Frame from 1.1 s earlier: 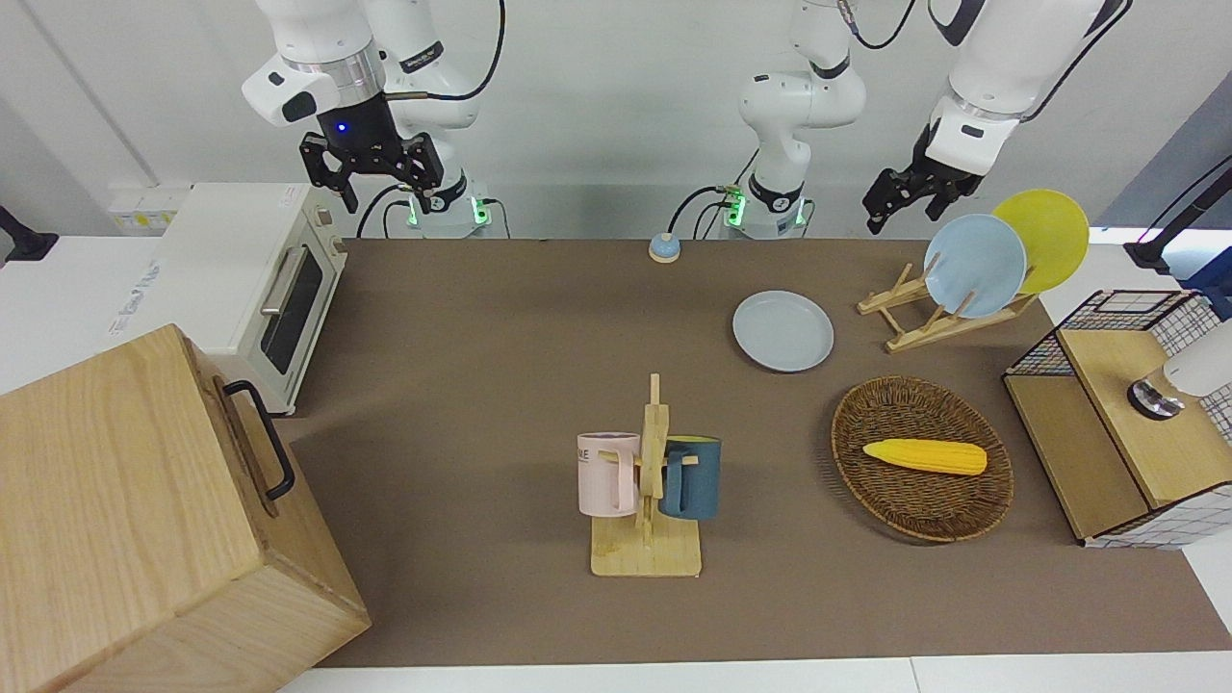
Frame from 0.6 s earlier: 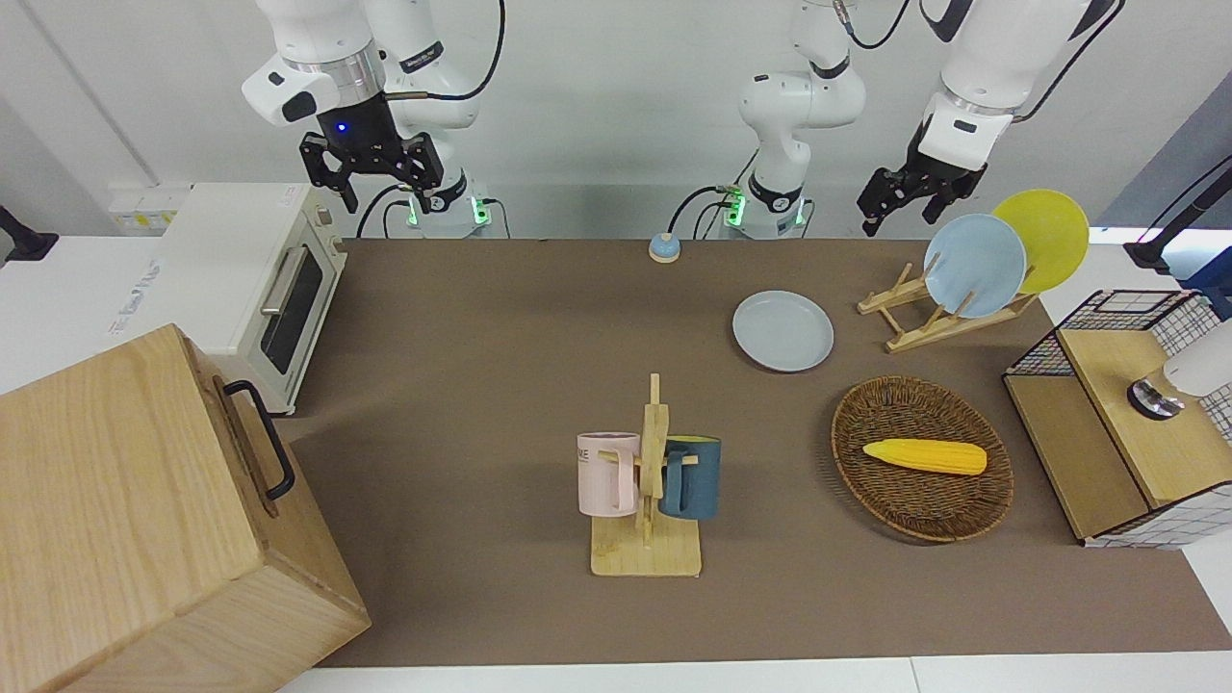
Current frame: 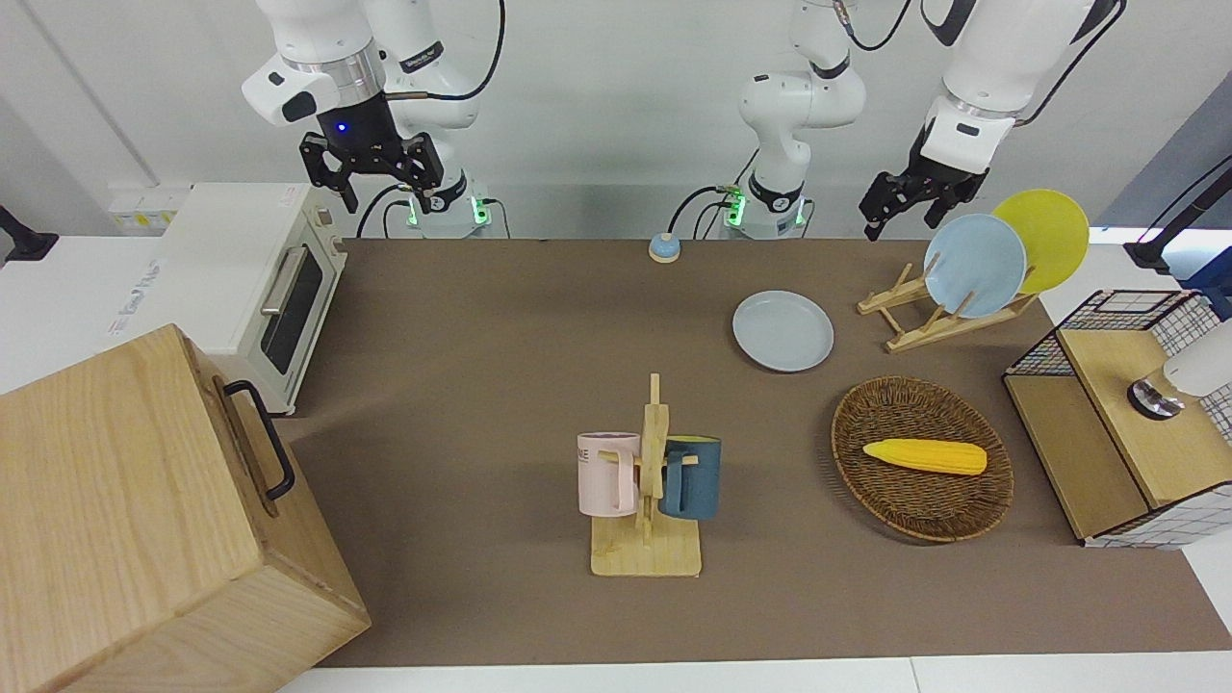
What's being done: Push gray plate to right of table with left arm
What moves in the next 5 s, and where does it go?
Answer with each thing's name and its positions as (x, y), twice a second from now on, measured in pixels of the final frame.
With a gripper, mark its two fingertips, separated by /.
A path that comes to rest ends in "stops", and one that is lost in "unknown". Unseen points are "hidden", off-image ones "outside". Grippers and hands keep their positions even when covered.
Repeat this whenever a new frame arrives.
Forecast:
gray plate: (783, 331) (783, 331) (783, 331) (783, 331) (783, 331) (783, 331) (783, 331) (783, 332) (779, 333) (744, 332) (691, 330)
robot's left gripper: (872, 236)/(927, 224) (864, 279)/(917, 272) (848, 295)/(896, 287) (830, 303)/(873, 295) (812, 317)/(851, 309) (810, 318)/(846, 310) (805, 325)/(834, 319) (817, 325)/(821, 324) (817, 324)/(818, 324) (784, 324)/(786, 324) (729, 326)/(731, 325)

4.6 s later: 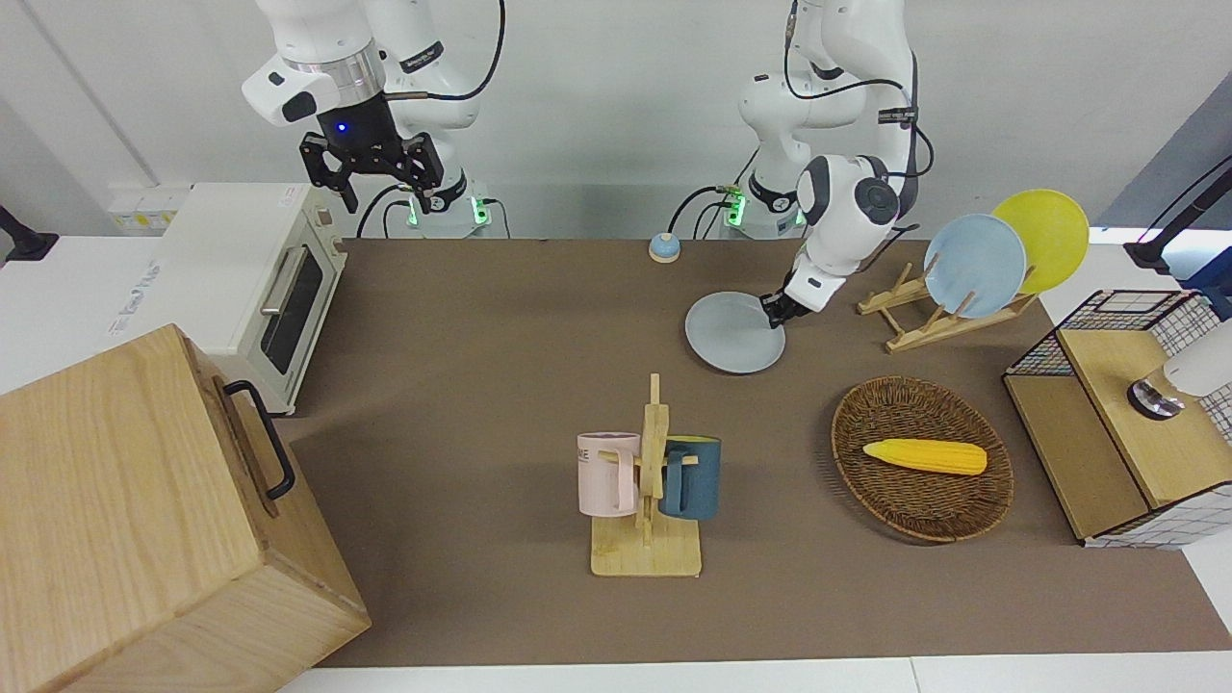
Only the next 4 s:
gray plate: (735, 331) (680, 330) (629, 327) (585, 325) (558, 326) (542, 328) stops
robot's left gripper: (775, 324)/(777, 324) (719, 325)/(720, 325) (668, 319)/(670, 318) (622, 318)/(624, 317) (594, 316)/(596, 316) (575, 321)/(582, 320) (558, 320)/(598, 313) (604, 302)/(647, 294) (694, 289)/(741, 281)

